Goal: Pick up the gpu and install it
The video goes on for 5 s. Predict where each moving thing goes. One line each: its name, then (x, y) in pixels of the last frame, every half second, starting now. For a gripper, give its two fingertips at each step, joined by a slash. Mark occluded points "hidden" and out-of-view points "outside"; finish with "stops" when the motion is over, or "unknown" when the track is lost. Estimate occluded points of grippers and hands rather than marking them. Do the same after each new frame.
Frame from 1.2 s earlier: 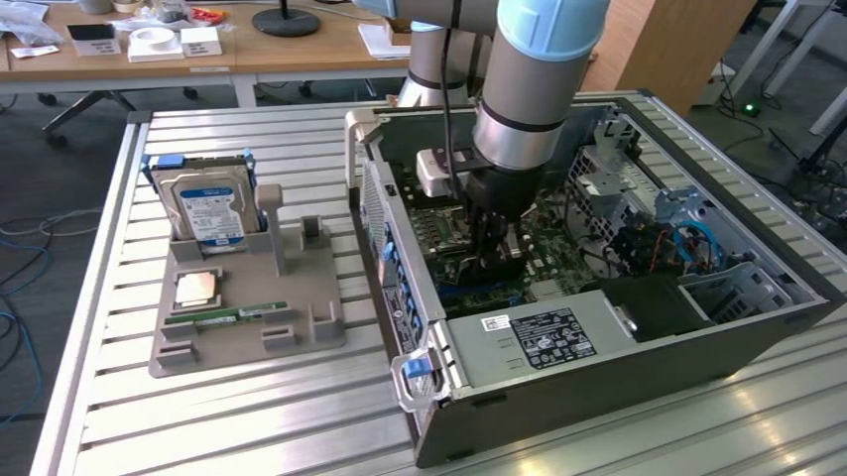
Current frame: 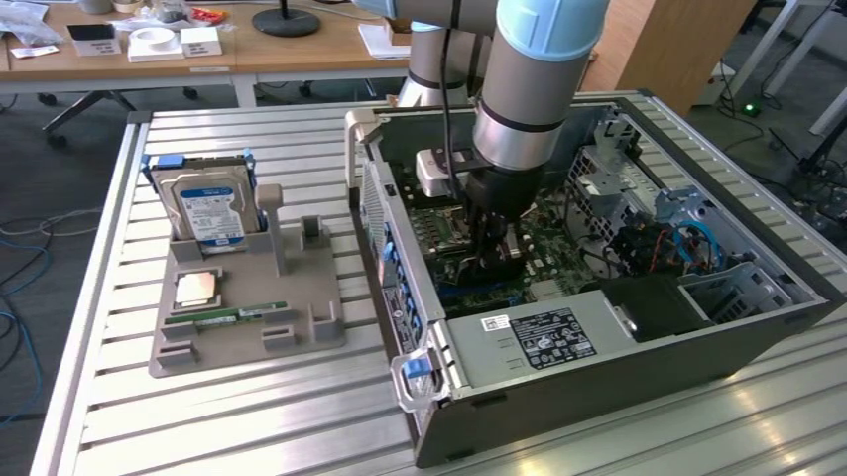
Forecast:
robot gripper: (483, 267)/(482, 262) (483, 267)/(482, 262) (484, 272)/(480, 257) (485, 275)/(478, 253) (487, 278)/(476, 249) (487, 276)/(476, 246) (488, 272)/(477, 241) (489, 266)/(478, 236) (490, 260)/(479, 230) (492, 253)/(480, 222) (494, 246)/(482, 214)

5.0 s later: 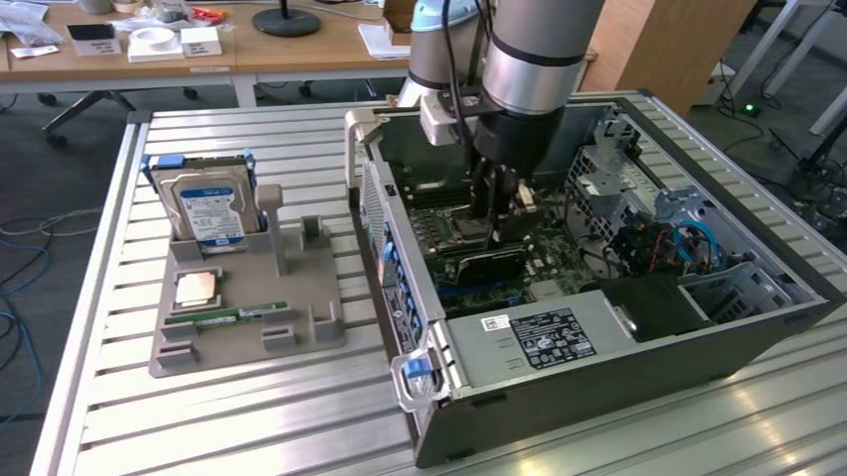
robot gripper: (494, 246)/(482, 214) (497, 237)/(485, 205) (499, 231)/(487, 199) (502, 225)/(488, 193) (502, 223)/(489, 191) (503, 220)/(490, 189) (503, 218)/(490, 186) (504, 216)/(491, 184) stops

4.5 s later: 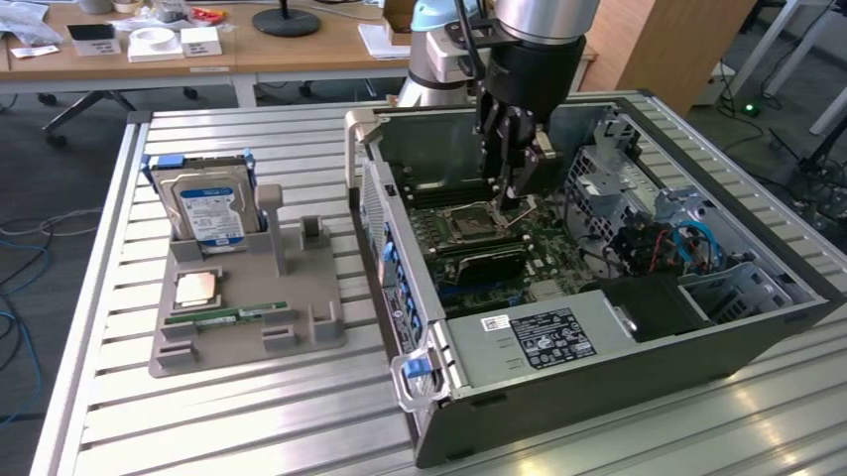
robot gripper: (506, 212)/(492, 178) (506, 212)/(492, 178) (504, 209)/(492, 181) (500, 205)/(492, 186) (496, 199)/(493, 193) (495, 198)/(494, 194) (495, 198)/(494, 194) (495, 198)/(494, 194) (495, 200)/(494, 196) stops

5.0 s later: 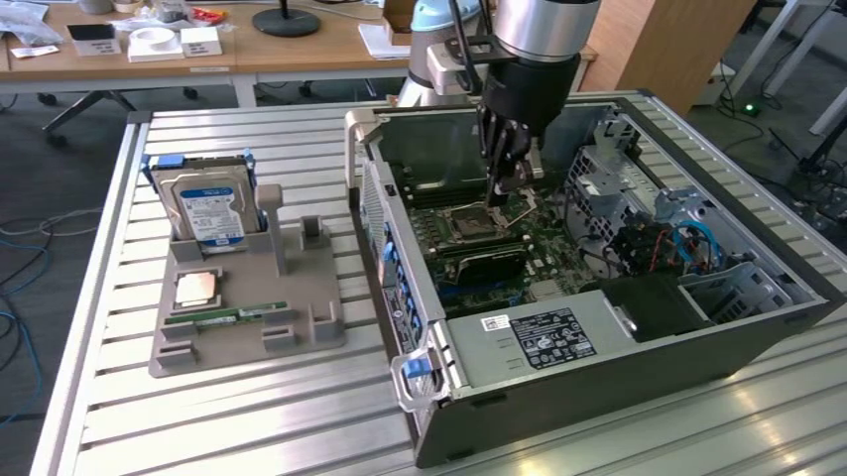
robot gripper: (495, 206)/(494, 202) (493, 212)/(492, 208) (492, 218)/(490, 214) (490, 223)/(488, 219) (488, 229)/(486, 225) (486, 235)/(485, 231) (485, 238)/(484, 234) (484, 241)/(483, 237) stops

